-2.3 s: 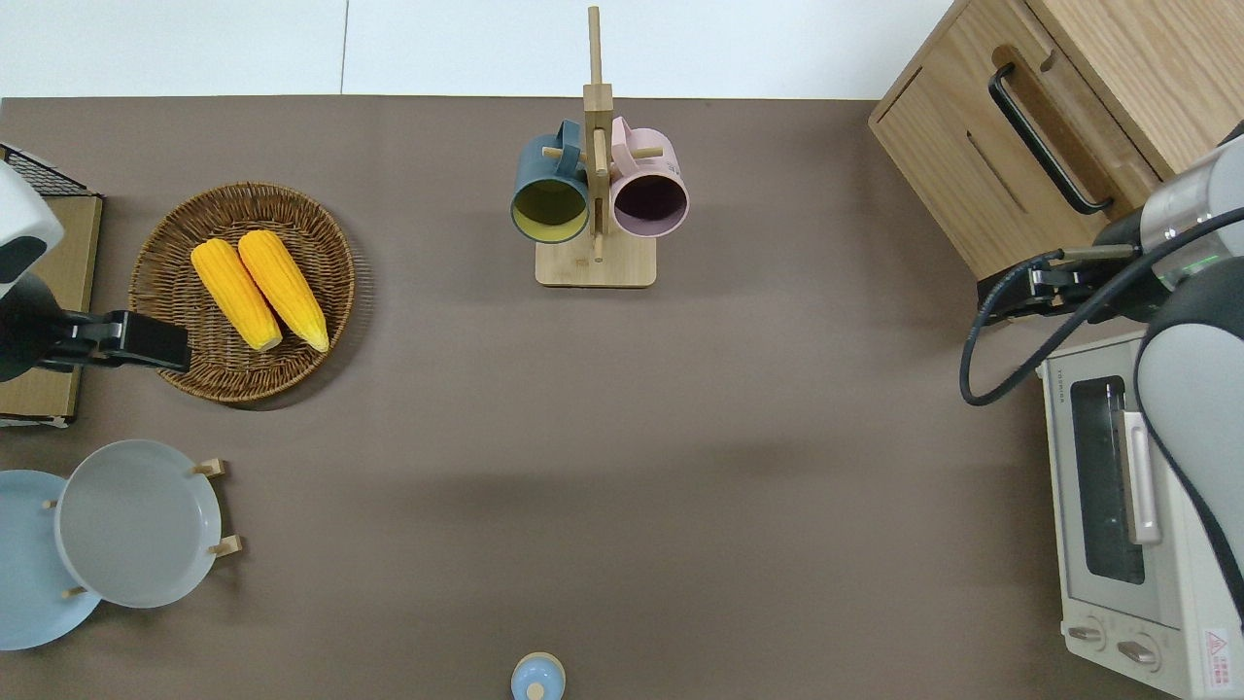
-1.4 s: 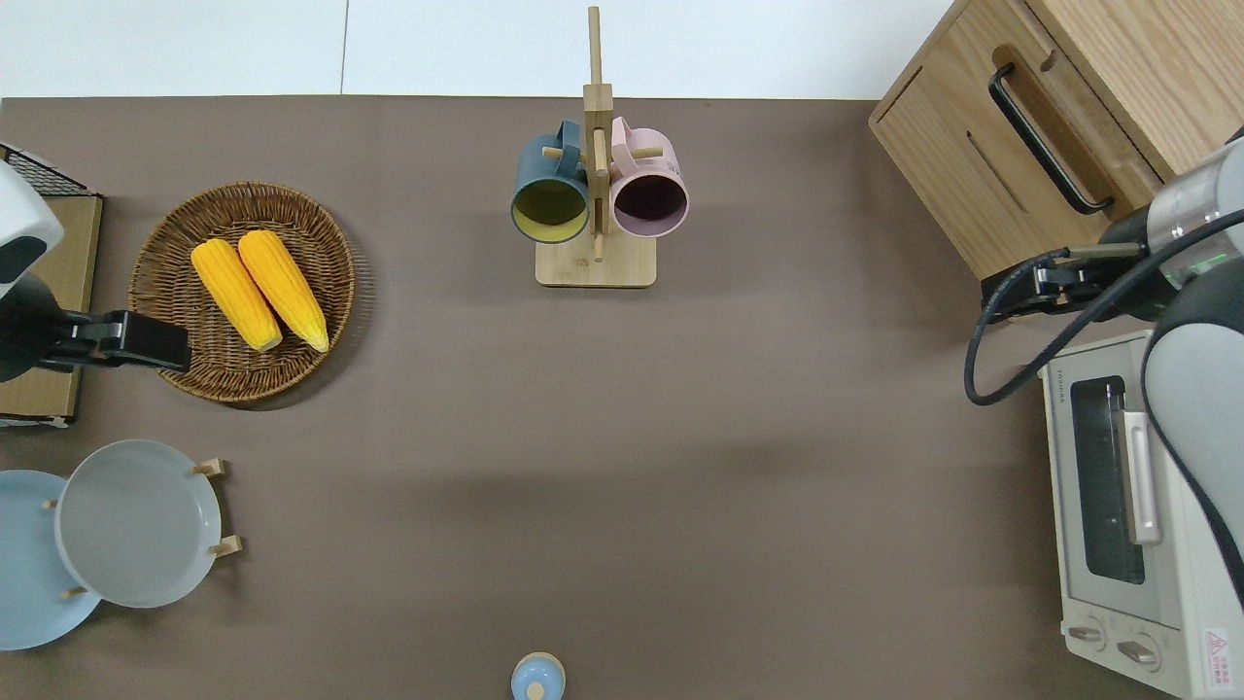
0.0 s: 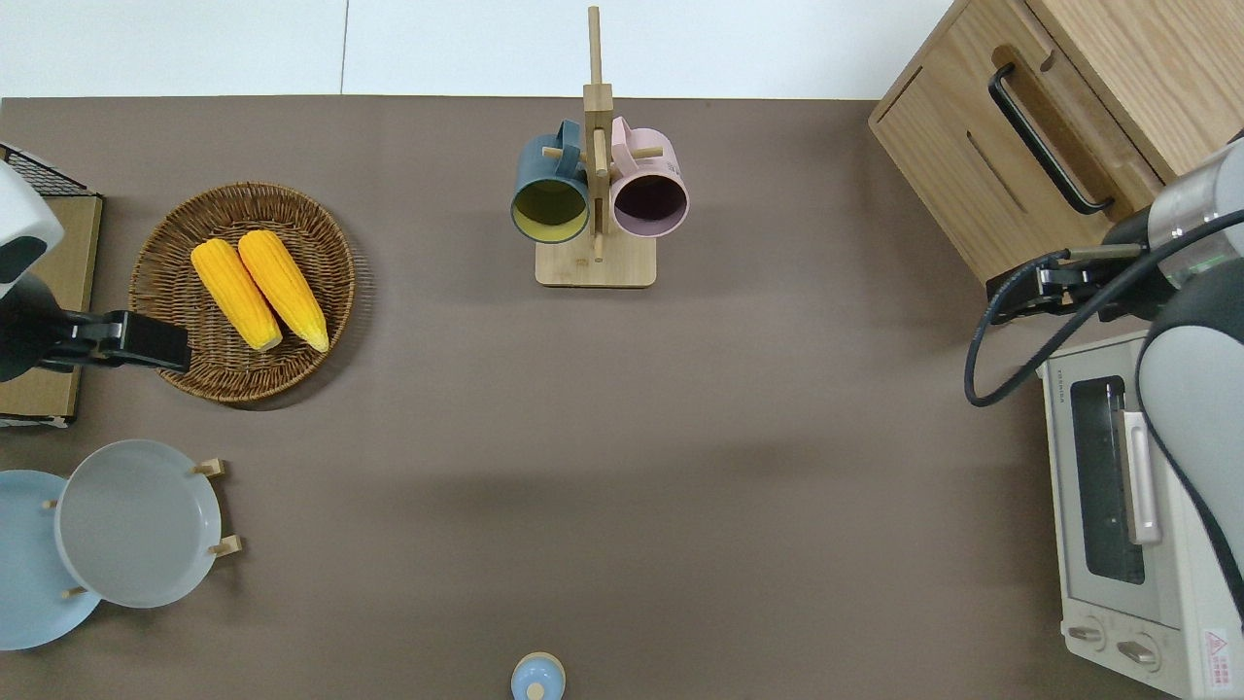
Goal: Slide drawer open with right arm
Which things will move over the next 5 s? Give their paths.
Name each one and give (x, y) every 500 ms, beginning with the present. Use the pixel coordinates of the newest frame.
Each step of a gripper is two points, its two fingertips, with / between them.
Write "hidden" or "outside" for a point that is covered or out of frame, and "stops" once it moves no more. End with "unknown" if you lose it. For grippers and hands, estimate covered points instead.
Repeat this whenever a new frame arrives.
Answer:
robot's right gripper: (1104, 307)/(1002, 310) (1127, 291)/(1014, 305) (1153, 267)/(1030, 293) (1130, 212)/(1012, 250) (1084, 139)/(984, 187) (1018, 116)/(946, 170) (960, 136)/(908, 183) (990, 118)/(948, 167) (1062, 94)/(1010, 141) (1071, 92)/(1023, 134) (1052, 109)/(1041, 118)

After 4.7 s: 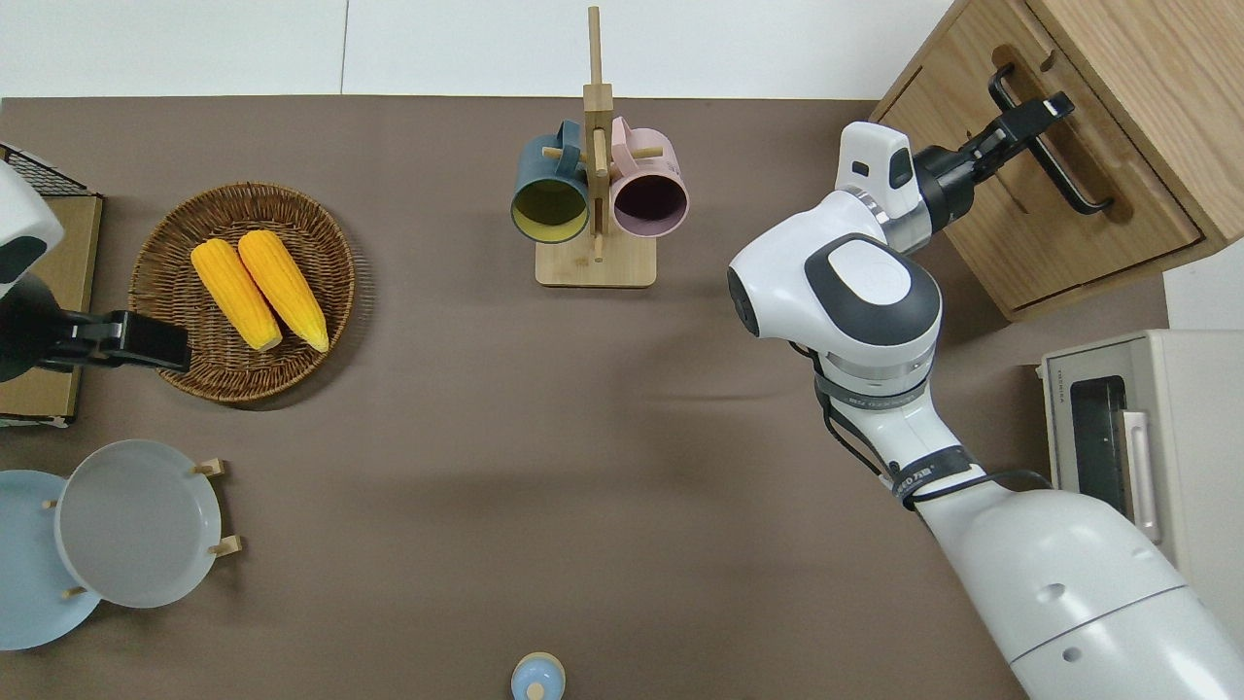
wooden drawer with black handle: (1075, 124) (1075, 125) (1069, 128) (1053, 143) (1038, 154) (995, 180) (967, 196) stops
robot's right gripper: (1067, 96)/(1032, 126) (1052, 109)/(1042, 117) (1043, 113)/(1033, 121) (991, 142)/(982, 150) (931, 176)/(923, 183) (861, 213)/(854, 220) (832, 230)/(826, 237) (831, 227)/(821, 239) (829, 231)/(794, 256) (803, 256)/(765, 281) (776, 309)/(717, 334)

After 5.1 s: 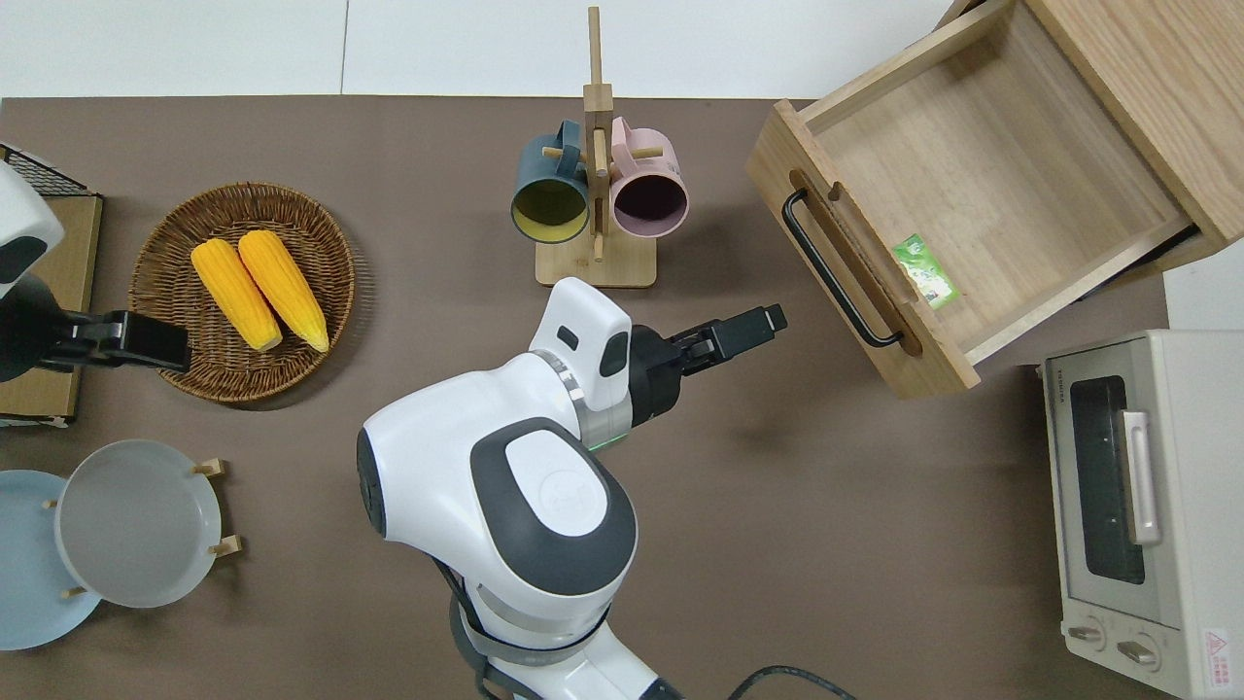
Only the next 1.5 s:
robot's right gripper: (780, 313)/(716, 337) (846, 333)/(749, 351) (954, 328)/(834, 343) (1048, 309)/(929, 309)

